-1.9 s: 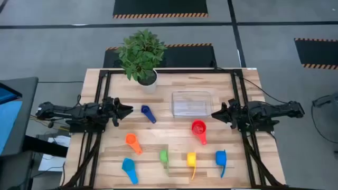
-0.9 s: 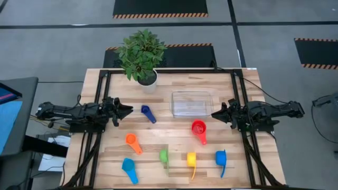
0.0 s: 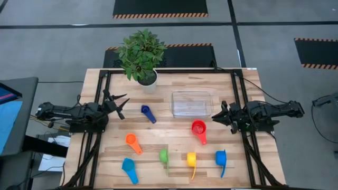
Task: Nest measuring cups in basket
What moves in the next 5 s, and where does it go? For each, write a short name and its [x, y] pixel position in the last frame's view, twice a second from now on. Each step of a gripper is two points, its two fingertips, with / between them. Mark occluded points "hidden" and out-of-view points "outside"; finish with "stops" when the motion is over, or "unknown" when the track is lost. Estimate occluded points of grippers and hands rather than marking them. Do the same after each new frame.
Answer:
robot's left gripper: [128, 96]/[130, 99] [127, 93]/[127, 94] [125, 91]/[125, 91] [124, 90]/[124, 90] [125, 90]/[125, 91] [139, 91]/[138, 94] [184, 103]/[184, 107] [207, 120]/[207, 128] [205, 127]/[204, 135] [204, 130]/[203, 137] [198, 131]/[196, 138]
robot's right gripper: [213, 120]/[212, 117] [213, 116]/[212, 113] [216, 113]/[215, 110] [217, 110]/[216, 108] [218, 109]/[217, 107] [235, 100]/[233, 98] [228, 103]/[227, 100] [216, 119]/[215, 117] [222, 131]/[221, 130] [223, 129]/[223, 127] [223, 129]/[223, 127]

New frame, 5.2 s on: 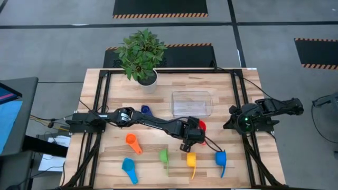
red measuring cup: [200, 130] [200, 130] [199, 130] [198, 129] [201, 135] [196, 105] [194, 103] hidden [192, 105] stops
robot's left gripper: [195, 132]/[194, 138] [197, 130]/[195, 137] [197, 128]/[196, 134] [195, 133]/[195, 134] [198, 137]/[198, 138] [194, 108]/[194, 108] [192, 112]/[192, 112] [192, 110]/[194, 113] [184, 133]/[185, 137] [145, 130]/[145, 135] [136, 129]/[137, 133]
robot's right gripper: [223, 129]/[223, 127] [223, 129]/[223, 127] [223, 129]/[223, 127] [223, 129]/[223, 127] [223, 129]/[223, 127] [223, 129]/[223, 127] [223, 129]/[223, 127] [223, 129]/[223, 127] [225, 129]/[222, 127] [217, 135]/[217, 135] [227, 142]/[228, 142]

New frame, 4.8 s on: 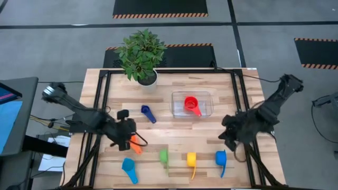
large blue measuring cup: [221, 160] [221, 160] [221, 160] [221, 160] [221, 160] [221, 160] [221, 160] [217, 161] [208, 162] [206, 162] [205, 161]
robot's left gripper: [136, 130]/[136, 134] [139, 128]/[139, 132] [141, 129]/[142, 133] [144, 126]/[145, 130] [148, 123]/[149, 127] stops
robot's right gripper: [220, 140]/[220, 140] [233, 155]/[233, 155] [230, 149]/[230, 149] [236, 136]/[237, 136] [237, 144]/[238, 143] [240, 150]/[240, 148] [232, 153]/[232, 152] [221, 160]/[221, 160] [217, 157]/[217, 157] [208, 150]/[209, 149] [207, 155]/[207, 150]

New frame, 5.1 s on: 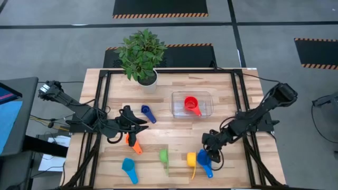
large blue measuring cup: [205, 161] [201, 138] [197, 116] [194, 101] [194, 101] [196, 103] [195, 104] [194, 106] stops
robot's right gripper: [205, 156]/[206, 151] [204, 153]/[204, 152] [199, 125]/[199, 125] [190, 88]/[190, 87] [191, 93]/[191, 93] [193, 96]/[193, 94] [190, 97]/[190, 96] [189, 101]/[189, 98] [192, 111]/[192, 108] [203, 142]/[205, 139] [200, 157]/[203, 156]

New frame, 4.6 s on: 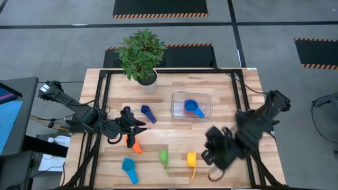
yellow measuring cup: [192, 161] [192, 161] [192, 161] [191, 160] [189, 157] [187, 154] [191, 131] [195, 99] [194, 99] [194, 105] [194, 106]
robot's right gripper: [204, 146]/[206, 144] [199, 160]/[201, 159] [196, 166]/[199, 165] [195, 165]/[200, 162] [188, 162]/[193, 159] [182, 153]/[187, 150] [181, 138]/[182, 137] [191, 95]/[191, 95] [185, 106]/[186, 106] [185, 110]/[186, 109] [188, 111]/[189, 109]

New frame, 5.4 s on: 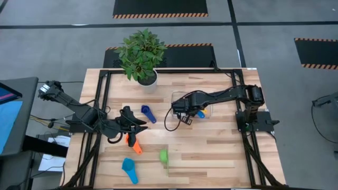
robot's left gripper: [147, 123]/[148, 127] [147, 123]/[148, 127] [147, 123]/[148, 127] [147, 123]/[148, 127] [147, 123]/[148, 127] [147, 123]/[148, 127] [147, 123]/[148, 127] [147, 124]/[148, 127] [147, 127]/[147, 131] [146, 130]/[147, 134] [144, 133]/[144, 136]
robot's right gripper: [190, 111]/[192, 109] [188, 109]/[191, 105] [190, 103]/[192, 100] [189, 103]/[191, 100] [191, 106]/[193, 103] [192, 107]/[194, 104] [191, 115]/[193, 112] [192, 140]/[194, 136] [173, 158]/[175, 154] [163, 166]/[166, 161] [155, 163]/[160, 159]

